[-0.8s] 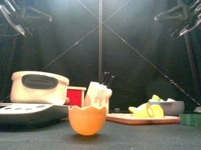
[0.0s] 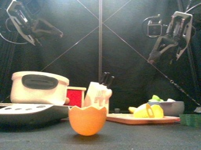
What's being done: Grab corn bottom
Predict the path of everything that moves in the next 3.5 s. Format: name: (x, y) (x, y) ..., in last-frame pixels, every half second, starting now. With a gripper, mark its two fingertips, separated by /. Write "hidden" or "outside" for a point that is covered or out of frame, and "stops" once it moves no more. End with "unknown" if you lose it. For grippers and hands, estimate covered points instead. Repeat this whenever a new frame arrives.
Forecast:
yellow toy corn piece: (144, 111) (144, 111) (144, 111) (144, 111) (144, 111) (139, 111) stops
yellow toy corn piece: (155, 111) (152, 111) (149, 112) (149, 112) (147, 112) hidden hidden hidden
robot's right gripper: (151, 57)/(151, 57) (152, 79)/(155, 87) (148, 97)/(158, 102) (143, 97)/(153, 101) (148, 108)/(157, 109) (147, 106)/(155, 108) (137, 98)/(149, 101) (137, 105)/(148, 106)

